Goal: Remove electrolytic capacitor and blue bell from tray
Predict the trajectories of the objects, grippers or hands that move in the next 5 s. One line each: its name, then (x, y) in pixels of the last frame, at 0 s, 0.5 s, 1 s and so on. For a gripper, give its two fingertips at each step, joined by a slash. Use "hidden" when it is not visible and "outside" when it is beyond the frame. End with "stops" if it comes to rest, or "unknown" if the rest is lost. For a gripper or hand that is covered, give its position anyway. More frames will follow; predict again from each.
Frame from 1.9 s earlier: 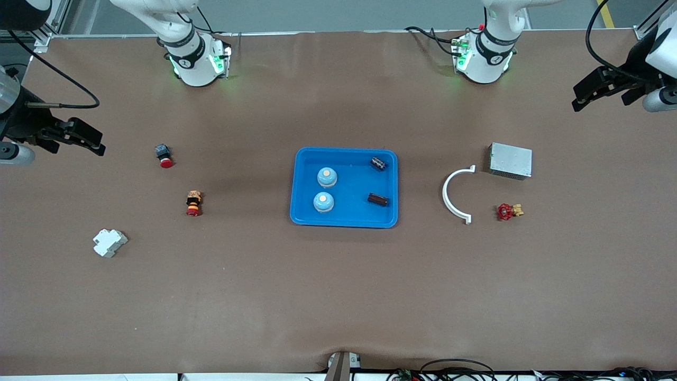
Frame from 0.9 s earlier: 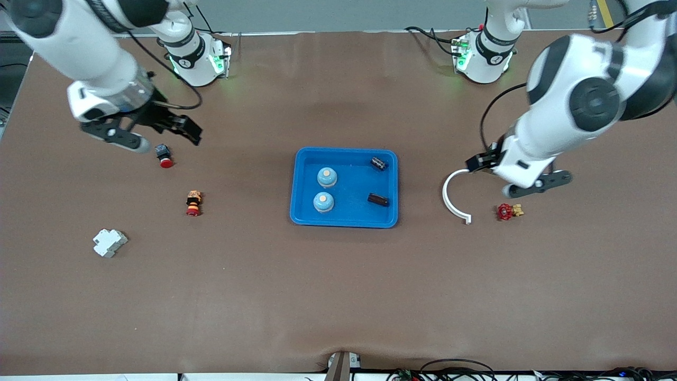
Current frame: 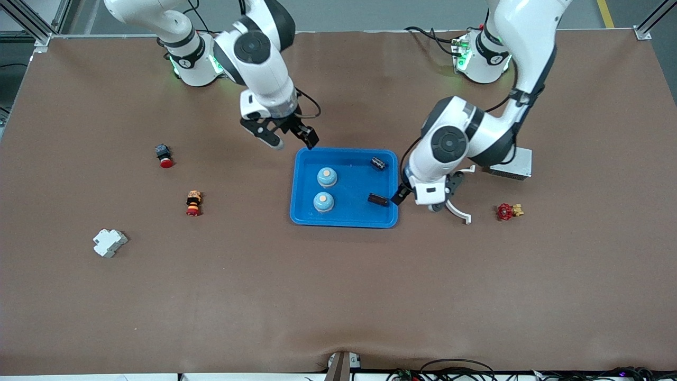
blue bell: (327, 177) (327, 177) (327, 177) (327, 177) (327, 176) (327, 175) (249, 180) (204, 193) (165, 205) (151, 212) (152, 213)
dark brown electrolytic capacitor: (379, 199) (379, 199) (379, 199) (379, 199) (393, 196) (410, 194) (452, 197) (480, 202) stops
robot's left gripper: (398, 197)/(414, 174) (377, 200)/(390, 177) (376, 205)/(385, 185) (374, 207)/(379, 196) (374, 205)/(378, 198) (409, 198)/(413, 190) (454, 202)/(458, 193) (482, 204)/(486, 196) (477, 208)/(481, 200) (477, 215)/(487, 195) (460, 209)/(473, 183)
robot's right gripper: (286, 131)/(309, 145) (298, 153)/(319, 168) (309, 168)/(329, 184) (315, 169)/(334, 185) (318, 174)/(331, 185) (312, 170)/(325, 182) (258, 174)/(276, 184) (185, 197)/(205, 203) (146, 212)/(164, 215) (133, 215)/(151, 217) (140, 216)/(157, 217)

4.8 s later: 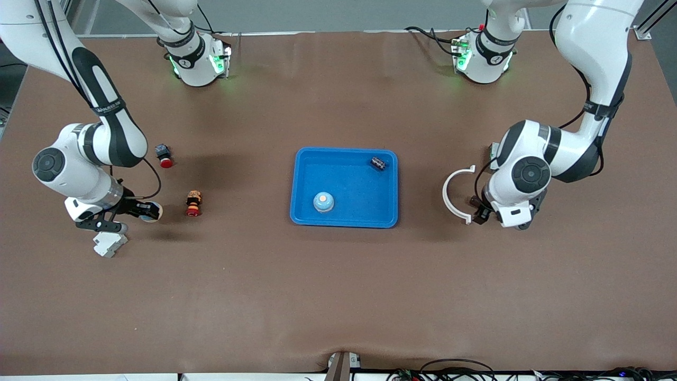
robot's left gripper: (477, 214)/(490, 189) (433, 201)/(445, 174) (390, 186)/(399, 159) (369, 176)/(378, 152) (372, 173)/(379, 157) (373, 170)/(377, 162) (376, 183)/(380, 174) (418, 194)/(423, 184) (471, 208)/(477, 199) (507, 210)/(514, 202) (534, 208)/(544, 202)
robot's right gripper: (138, 214)/(156, 216) (140, 217)/(157, 219) (141, 218)/(158, 219) (134, 217)/(160, 219) (127, 217)/(154, 220) (185, 211)/(211, 224) (249, 198)/(271, 215) (297, 181)/(318, 197) (312, 179)/(332, 196) (311, 186)/(331, 203) (311, 190)/(330, 207)

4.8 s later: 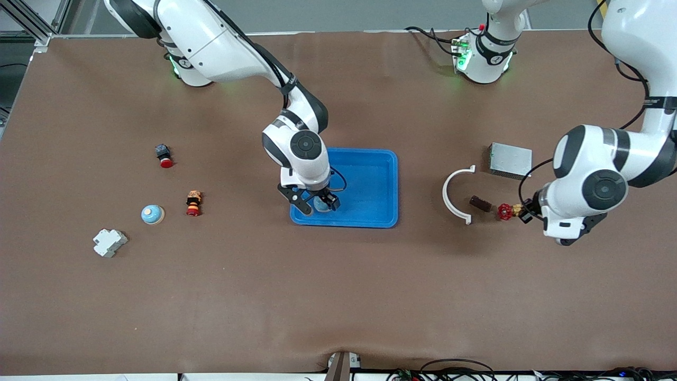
blue bell: (324, 202) (315, 205) (306, 207) (293, 210) (220, 223) (156, 238) (137, 246) (130, 249) (134, 251) (137, 252) (140, 253)
black electrolytic capacitor: hidden hidden hidden (542, 217) (539, 225) (535, 231) stops
robot's left gripper: (525, 210)/(534, 202) (536, 211)/(546, 206) (542, 216)/(552, 212) (540, 217)/(550, 214) (535, 227)/(546, 225) (533, 232)/(543, 230) (529, 237)/(553, 233) (534, 243)/(564, 239) (545, 233)/(579, 227) (548, 218)/(583, 211) (551, 217)/(586, 209)
robot's right gripper: (311, 189)/(330, 206) (315, 194)/(330, 207) (315, 196)/(327, 209) (273, 202)/(289, 213) (200, 218)/(219, 226) (141, 237)/(162, 241) (122, 244)/(142, 246) (121, 250)/(140, 251) (125, 251)/(143, 253) stops

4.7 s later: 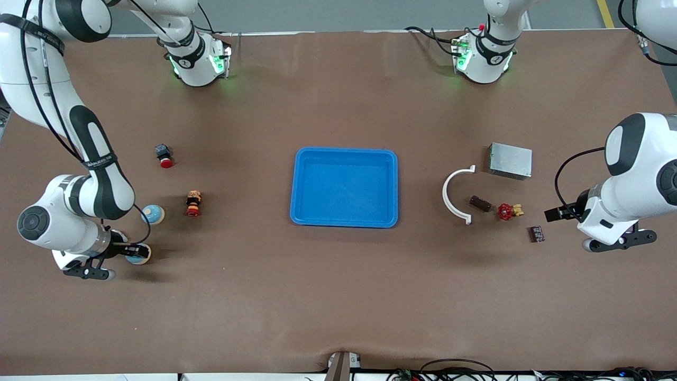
robot's left gripper: (551, 217)/(587, 209) (552, 218)/(588, 210) (553, 219)/(588, 211) (559, 218)/(596, 209) (569, 201)/(610, 191) (571, 191)/(613, 181) (572, 176)/(620, 168) (555, 144)/(601, 136) (550, 131)/(595, 123) (550, 137)/(595, 129) (557, 137)/(602, 131)
robot's right gripper: (128, 252)/(145, 255) (130, 253)/(147, 256) (125, 254)/(151, 257) (126, 254)/(152, 257) (121, 253)/(147, 256) (100, 246)/(129, 249) (88, 226)/(122, 227) (75, 206)/(115, 206) (53, 172)/(97, 173) (47, 162)/(90, 163) (48, 162)/(91, 164)

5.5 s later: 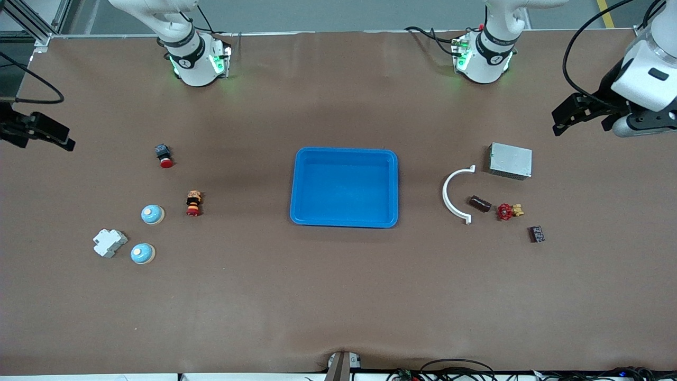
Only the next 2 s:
robot's left gripper: (556, 133)/(600, 128) (551, 130)/(595, 126) (563, 127)/(608, 124) (572, 124)/(617, 121) (576, 122)/(623, 119)
robot's right gripper: (29, 144)/(72, 147) (23, 135)/(67, 138) stops

